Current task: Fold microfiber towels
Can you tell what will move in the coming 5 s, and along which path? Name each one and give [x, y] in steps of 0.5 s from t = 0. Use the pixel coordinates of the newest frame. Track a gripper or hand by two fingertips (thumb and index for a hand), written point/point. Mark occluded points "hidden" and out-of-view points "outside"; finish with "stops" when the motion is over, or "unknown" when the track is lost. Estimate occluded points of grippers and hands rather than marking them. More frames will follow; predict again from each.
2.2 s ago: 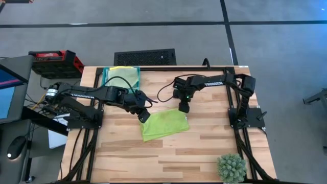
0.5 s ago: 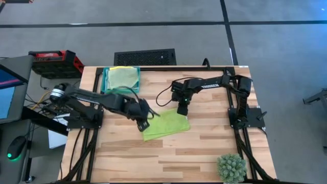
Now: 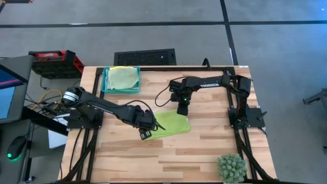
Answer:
lime green microfiber towel: [165, 125] [163, 125] [158, 126] [154, 126] [153, 126] stops
robot's left gripper: [144, 121]/[146, 127] [141, 121]/[144, 126] [135, 120]/[138, 125] [134, 119]/[137, 124] [134, 119]/[137, 124] [134, 119]/[137, 124] [134, 119]/[137, 125] [134, 119]/[137, 125] [131, 120]/[135, 124] [134, 116]/[138, 118] [136, 115]/[140, 117]
robot's right gripper: [181, 111]/[181, 111] [175, 113]/[175, 113] [163, 117]/[163, 117] [152, 116]/[152, 116] [148, 119]/[148, 119] [147, 119]/[147, 118] [146, 121]/[147, 118] [146, 124]/[147, 119] [155, 118]/[155, 114] [159, 111]/[160, 105] [159, 111]/[160, 106]

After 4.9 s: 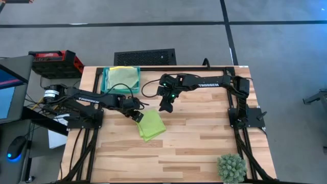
lime green microfiber towel: [151, 125] [151, 125] [151, 125] [150, 125] [150, 123] [150, 120] [151, 119] [151, 120] [151, 121] [150, 117] [144, 105]
robot's left gripper: [135, 115]/[139, 117] [138, 118]/[141, 121] [136, 119]/[139, 122] [137, 121]/[137, 121] [143, 114]/[143, 114] [149, 112]/[149, 112] [147, 116]/[147, 116] [148, 117]/[148, 117] [149, 116]/[149, 116] [142, 115]/[142, 115] [134, 105]/[134, 105]
robot's right gripper: [159, 111]/[160, 106] [160, 112]/[161, 106] [161, 111]/[161, 106] [161, 110]/[161, 104] [161, 112]/[160, 106] [159, 111]/[158, 104] [159, 109]/[158, 103] [159, 111]/[158, 105] [159, 115]/[157, 109] [157, 115]/[157, 114] [148, 99]/[148, 99]

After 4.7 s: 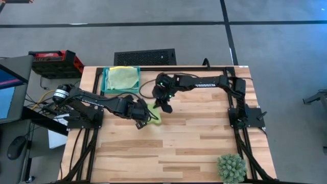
lime green microfiber towel: [149, 114] [140, 99] [133, 87] [131, 84] [129, 84] [120, 84] [118, 83] stops
robot's left gripper: [140, 113]/[140, 113] [129, 98]/[129, 98] [122, 83]/[122, 84] [121, 81]/[121, 81] [118, 81]/[118, 81] [107, 80]/[107, 80] [109, 84]/[109, 84] [107, 82]/[110, 84] [103, 78]/[109, 80] [115, 83]/[120, 86] [116, 84]/[121, 87]
robot's right gripper: [155, 109]/[154, 109] [144, 95]/[144, 94] [140, 80]/[140, 79] [138, 79]/[138, 79] [135, 78]/[135, 77] [133, 76]/[133, 75] [134, 76]/[135, 74] [135, 79]/[136, 72] [141, 75]/[142, 67] stops

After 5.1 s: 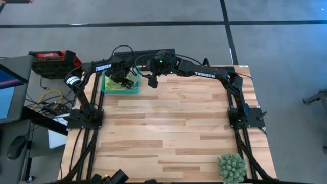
robot's left gripper: [117, 84]/[121, 86] [110, 79]/[115, 82] [111, 76]/[116, 78] [112, 71]/[117, 73] [115, 67]/[118, 69] [109, 75]/[109, 75] [107, 81]/[107, 81] [115, 86]/[115, 86] [121, 87]/[121, 87] [124, 88]/[124, 88] [124, 89]/[124, 89]
robot's right gripper: [142, 76]/[144, 69] [142, 76]/[144, 69] [142, 76]/[144, 68] [145, 72]/[147, 65] [166, 62]/[167, 61] [186, 68]/[187, 67] [205, 83]/[205, 83] [217, 92]/[217, 92] [215, 94]/[215, 94] [212, 96]/[212, 96] [208, 102]/[208, 101]

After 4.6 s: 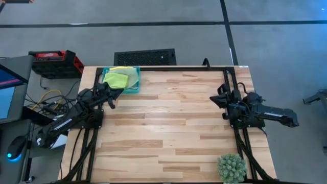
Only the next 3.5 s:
human hand: outside outside outside outside outside [1, 160]/[6, 157] [5, 151]/[13, 142] [5, 150]/[14, 141]
robot's right gripper: [211, 97]/[211, 97] [208, 102]/[208, 102] [204, 104]/[204, 104] stops

